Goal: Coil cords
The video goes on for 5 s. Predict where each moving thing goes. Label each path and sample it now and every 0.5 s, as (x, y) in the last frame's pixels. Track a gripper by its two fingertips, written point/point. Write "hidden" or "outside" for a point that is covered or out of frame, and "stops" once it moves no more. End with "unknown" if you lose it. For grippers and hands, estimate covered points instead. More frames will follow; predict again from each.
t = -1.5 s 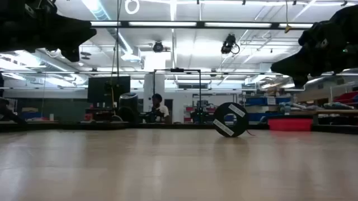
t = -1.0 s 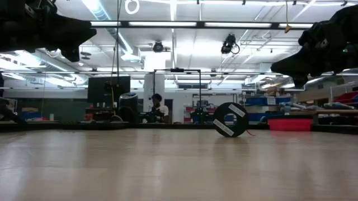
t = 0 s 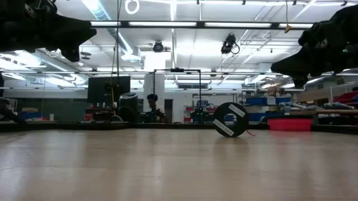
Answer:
robot's left gripper: (95, 32)/(91, 26) (95, 32)/(91, 26) (95, 32)/(91, 26) (95, 32)/(91, 26) (95, 32)/(91, 26) (95, 32)/(91, 25) (99, 36)/(95, 27) (119, 38)/(118, 31) (137, 32)/(138, 27) (139, 39)/(140, 34) (140, 44)/(142, 38)
robot's right gripper: (272, 68)/(271, 70) (272, 68)/(271, 70) (272, 68)/(271, 70) (272, 68)/(271, 70) (271, 63)/(270, 66) (274, 51)/(272, 54) (272, 56)/(270, 59) (253, 74)/(252, 77) (234, 86)/(233, 88) (224, 96)/(223, 100) (225, 110)/(225, 113)

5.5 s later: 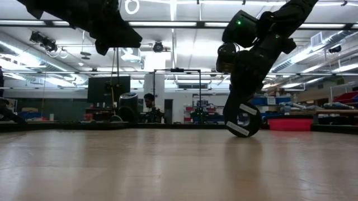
black wire spool: (243, 119) (248, 118) (202, 84) (185, 50) (190, 33) (207, 0) hidden hidden hidden (211, 23) (204, 26)
red cord: (262, 128) (268, 128) (213, 102) (192, 68) (190, 64) hidden hidden hidden hidden (211, 51) (206, 53)
robot's left gripper: (141, 46)/(142, 40) (140, 47)/(142, 41) (141, 50)/(142, 45) (149, 52)/(151, 48) (157, 35)/(157, 29) (160, 14)/(162, 7) (160, 16)/(162, 10) (160, 23)/(161, 18) (159, 27)/(160, 22) (163, 27)/(163, 21) (186, 37)/(187, 32)
robot's right gripper: (225, 113)/(225, 114) (228, 116)/(228, 116) (186, 72)/(186, 72) (179, 32)/(179, 32) (186, 24)/(186, 24) outside outside outside outside (201, 12)/(201, 12) (197, 14)/(197, 14)

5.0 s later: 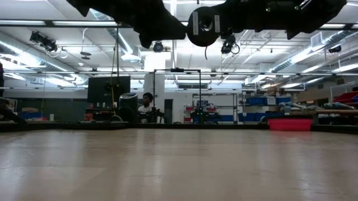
black wire spool: (204, 26) (205, 27) (208, 27) (195, 28) (186, 7) (187, 0) (196, 8) (196, 8) (195, 13) (184, 38) (182, 43)
red cord: (206, 53) (206, 54) (220, 47) (205, 49) (200, 20) (204, 16) (209, 25) (209, 25) (209, 29) (202, 31) (199, 38)
robot's left gripper: (186, 37)/(187, 32) (191, 32)/(193, 26) (197, 32)/(197, 32) (190, 40)/(190, 40) (176, 11)/(176, 11) (179, 1)/(179, 1) (186, 11)/(186, 11) (186, 12)/(186, 12) (184, 17)/(184, 17) (173, 45)/(173, 45) (172, 44)/(172, 44)
robot's right gripper: (197, 14)/(197, 14) (196, 15)/(196, 15) (196, 15)/(196, 16) (204, 14)/(203, 16) (211, 36)/(211, 37) (212, 27)/(212, 26) (207, 32)/(208, 31) (205, 37)/(205, 35) (205, 37)/(205, 37) (208, 40)/(208, 40) (205, 29)/(205, 29)

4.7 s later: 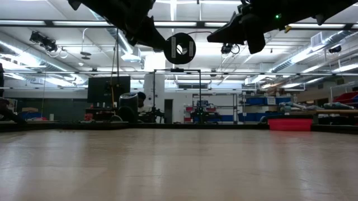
black wire spool: (180, 49) (184, 39) (188, 29) (183, 34) (173, 46) (177, 38) (176, 41) (162, 56) (159, 55) (166, 43) (174, 26)
red cord: (200, 32) (198, 42) (196, 52) (196, 48) (194, 24) (192, 32) (194, 55) (185, 31) (171, 20) (190, 24) (152, 62)
robot's left gripper: (170, 49)/(170, 49) (177, 36)/(177, 36) (184, 31)/(184, 31) (170, 41)/(170, 41) (162, 48)/(162, 48) (172, 34)/(172, 34) (166, 47)/(166, 47) (152, 58)/(152, 58) (152, 52)/(152, 52) (158, 41)/(158, 41) (167, 26)/(167, 26)
robot's right gripper: (208, 38)/(208, 38) (203, 21)/(203, 21) (193, 44)/(193, 44) (221, 54)/(221, 54) (217, 2)/(217, 2) (198, 44)/(198, 44) (232, 59)/(232, 59) outside outside (218, 46)/(216, 46) (231, 58)/(229, 59)

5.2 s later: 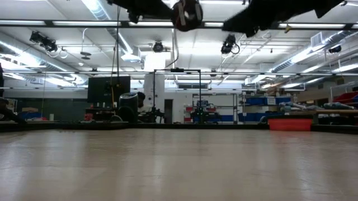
black wire spool: (187, 15) (197, 2) (199, 1) (198, 5) (199, 8) (206, 7) (202, 7) (199, 8) (196, 8) stops
red cord: (176, 59) (148, 51) (182, 61) (156, 55) (188, 63) (235, 83) (228, 84) (221, 86) (215, 87) stops
robot's left gripper: (177, 17)/(177, 17) (187, 4)/(187, 4) (189, 3)/(189, 3) (187, 9)/(188, 8) (182, 18)/(184, 14) (179, 17)/(181, 12) (185, 16)/(186, 10) (186, 11)/(188, 4) (187, 6)/(187, 6) (183, 14)/(183, 14) (184, 11)/(184, 11)
robot's right gripper: (224, 24)/(222, 27) outside outside (207, 1)/(207, 1) (208, 3)/(208, 3) (216, 1)/(216, 1) outside outside (205, 3)/(205, 3) (219, 9)/(218, 11) (219, 41)/(218, 42)

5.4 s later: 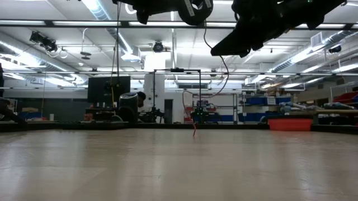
black wire spool: (195, 8) (185, 28) (174, 48) (174, 47) (176, 40) (176, 37) (172, 44) (178, 29) (182, 26) (170, 36) (161, 44)
red cord: (213, 86) (219, 75) (226, 65) (229, 65) (231, 68) (228, 63) (212, 32) (220, 28) (217, 59) (204, 29) (193, 5)
robot's left gripper: (185, 6)/(185, 6) (185, 8)/(185, 8) (166, 46)/(166, 46) (168, 29)/(168, 29) (174, 16)/(174, 16) (166, 36)/(166, 36) (162, 42)/(162, 42) (172, 23)/(172, 23) (171, 31)/(171, 31) (151, 46)/(151, 46) (157, 36)/(157, 36)
robot's right gripper: (212, 52)/(211, 53) (210, 58)/(210, 58) (221, 49)/(221, 49) (216, 20)/(216, 20) (210, 73)/(210, 73) (237, 47)/(237, 47) outside (214, 27)/(214, 27) (241, 71)/(241, 71) outside outside

